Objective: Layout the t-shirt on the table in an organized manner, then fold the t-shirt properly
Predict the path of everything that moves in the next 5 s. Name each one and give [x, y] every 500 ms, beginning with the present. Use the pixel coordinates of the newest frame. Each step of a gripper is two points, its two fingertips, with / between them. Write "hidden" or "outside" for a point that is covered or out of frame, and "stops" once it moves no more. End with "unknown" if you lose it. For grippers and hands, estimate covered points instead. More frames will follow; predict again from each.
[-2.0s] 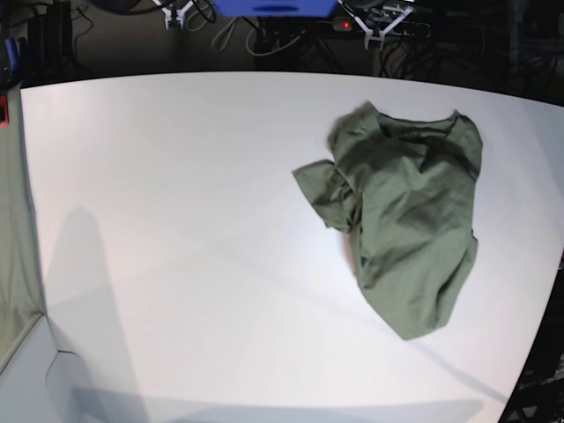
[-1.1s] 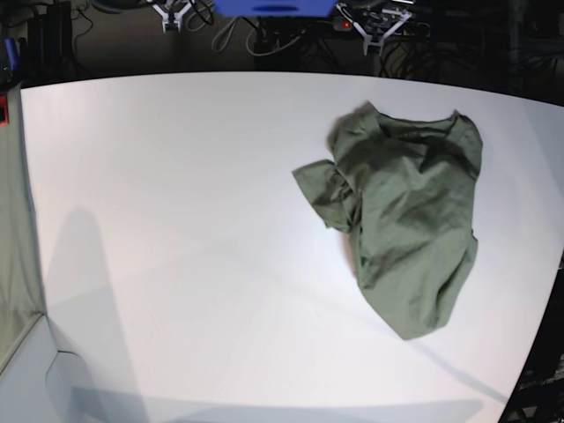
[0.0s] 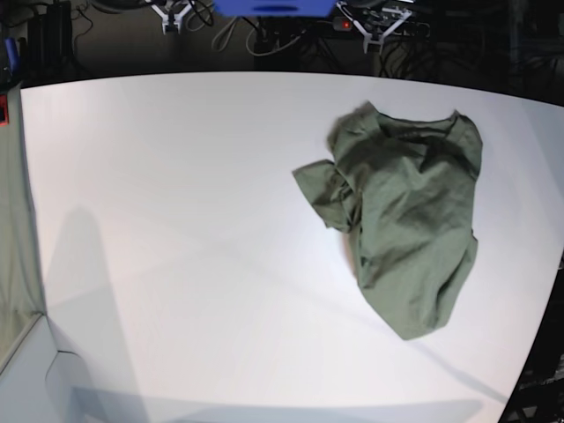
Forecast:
robot's left gripper: [364, 20]/[364, 20] [364, 15]/[364, 15] [364, 15]/[364, 15] [364, 14]/[364, 14] outside [372, 25]/[372, 25] [379, 67]/[379, 67] [493, 100]/[464, 106] [488, 116]/[463, 126] [479, 134]/[455, 144] [460, 139]/[458, 139]
robot's right gripper: outside outside outside outside outside [150, 24]/[149, 24] [153, 85]/[152, 86] [220, 111]/[194, 118] [245, 121]/[216, 131] stops

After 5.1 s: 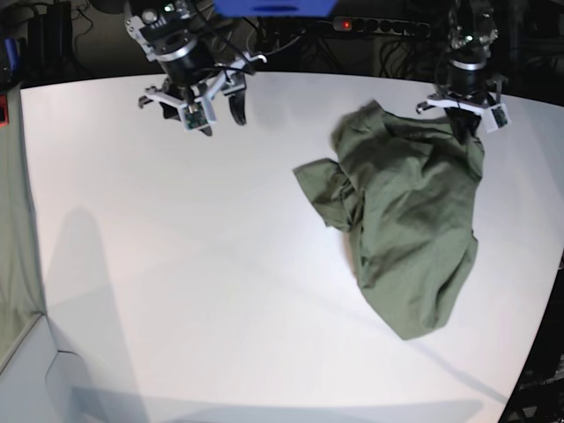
green t-shirt: [406, 211] [406, 231] [391, 252] [366, 267] [356, 264] [354, 263] [354, 263] [354, 263] [354, 263] [351, 278] [346, 281]
robot's left gripper: [462, 145]/[460, 145] [484, 255]/[481, 256] [375, 389]/[371, 389] [231, 338]/[198, 325] [326, 316]/[270, 295] [408, 252]/[353, 246] [404, 237]/[352, 234] [398, 236]/[347, 235] [373, 245]/[371, 245] [387, 386]/[385, 386] outside
robot's right gripper: [243, 124]/[214, 133] [241, 127]/[212, 136] [220, 131]/[191, 139] [213, 127]/[185, 133] [215, 128]/[187, 134] [217, 134]/[189, 141] stops

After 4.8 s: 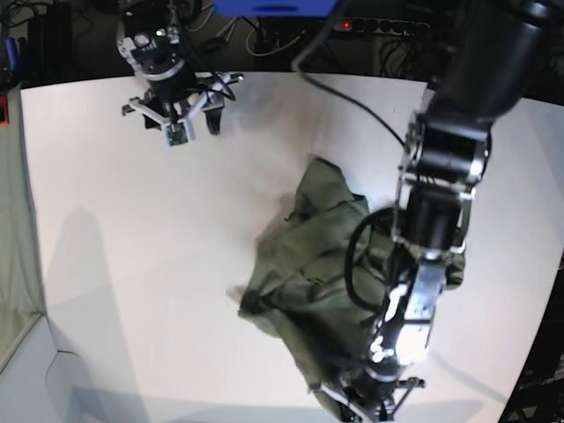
green t-shirt: [349, 282] [342, 278] [342, 278] [342, 278] [342, 279] [342, 280] [340, 281] [336, 281] [332, 282] [296, 280] [287, 279]
robot's left gripper: outside [371, 384]/[329, 386] [496, 310]/[457, 323] outside/[553, 217] outside/[561, 203] outside/[560, 204] outside/[554, 206] outside/[554, 203] outside/[562, 222] outside/[536, 227] [503, 210]/[466, 224]
robot's right gripper: [216, 133]/[189, 139] [218, 134]/[190, 140] [283, 160]/[254, 172] [337, 186]/[312, 200] [330, 209]/[305, 222] [312, 232]/[287, 243] [317, 245]/[293, 256] [307, 250]/[305, 251] [229, 323]/[227, 323] [145, 310]/[143, 310] [145, 288]/[120, 283]

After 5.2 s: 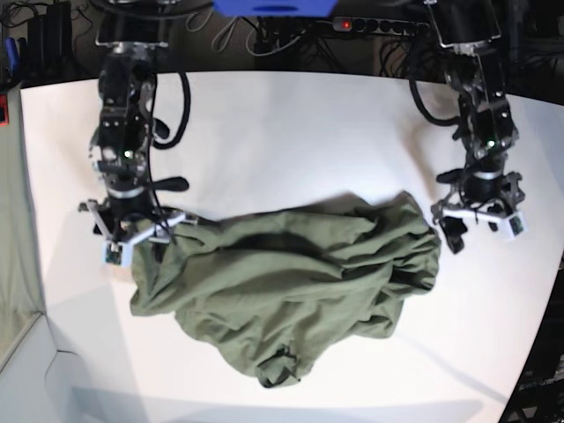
green t-shirt: [285, 279] [285, 279] [293, 286] [300, 292] [300, 293] [299, 293] [301, 293] [301, 293] [301, 293] [303, 292] [306, 290]
robot's left gripper: [489, 233]/[454, 250] [447, 261]/[412, 276] [431, 265]/[429, 266] [476, 389]/[474, 390] outside [463, 396]/[430, 405] [507, 295]/[482, 306] [499, 233]/[477, 244] [499, 228]/[476, 239] [499, 227]/[476, 239] [511, 192]/[490, 204]
robot's right gripper: [158, 265]/[131, 260] [173, 213]/[145, 211] [170, 202]/[142, 200] [170, 198]/[142, 196] [170, 196]/[142, 193] [169, 196]/[141, 194] [201, 196]/[172, 197] [217, 198]/[184, 202] [219, 203]/[187, 207] [203, 201]/[201, 201] [202, 256]/[199, 256]

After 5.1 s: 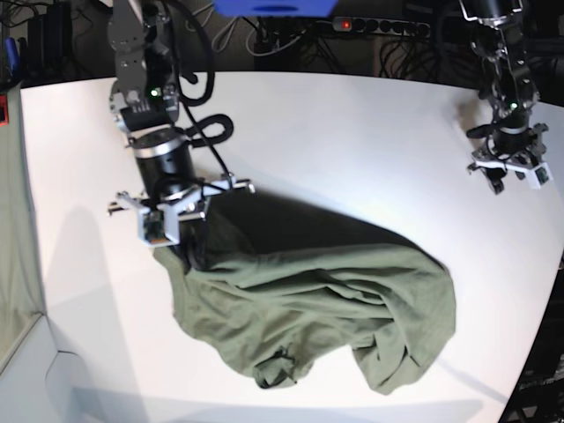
green t-shirt: [307, 289] [307, 289] [303, 286] [303, 281] [303, 276] [298, 276] [283, 283] [274, 288] stops
robot's left gripper: [516, 185]/[494, 196] [480, 219]/[458, 231] [448, 256]/[427, 269] [434, 267]/[426, 272] [453, 298]/[453, 298] [460, 361]/[460, 361] outside [421, 405]/[390, 412] [443, 298]/[423, 307] [422, 262]/[402, 271] [401, 262]/[382, 270]
robot's right gripper: [200, 268]/[198, 268] [204, 259]/[201, 259] [205, 239]/[203, 239] [204, 239]/[201, 240] [202, 240]/[200, 241] [172, 243]/[169, 243] [149, 245]/[147, 245] [148, 244]/[146, 244] [149, 244]/[146, 244] [152, 240]/[149, 240] [152, 239]/[150, 239]

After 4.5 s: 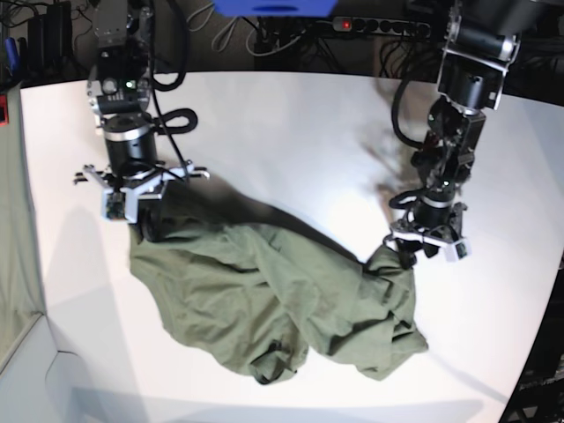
green t-shirt: [271, 289] [271, 289] [271, 289] [271, 289] [274, 285] [280, 278] [322, 263] [318, 261] [304, 243] [308, 235] [308, 234]
robot's left gripper: [424, 262]/[405, 270] [402, 261]/[383, 270] [395, 255]/[376, 263] [389, 263]/[370, 272] [387, 263]/[386, 263] [474, 292]/[473, 292] [524, 331]/[524, 332] [513, 323]/[512, 323] [454, 177]/[453, 177] [418, 121]/[417, 121] [434, 141]/[427, 150]
robot's right gripper: [152, 241]/[149, 240] [152, 239]/[149, 239] [152, 240]/[149, 240] [151, 241]/[149, 241] [150, 241]/[147, 241] [120, 258]/[118, 258] [117, 277]/[114, 277] [90, 292]/[88, 292] [101, 256]/[99, 256] [106, 254]/[104, 254] [106, 247]/[104, 246]

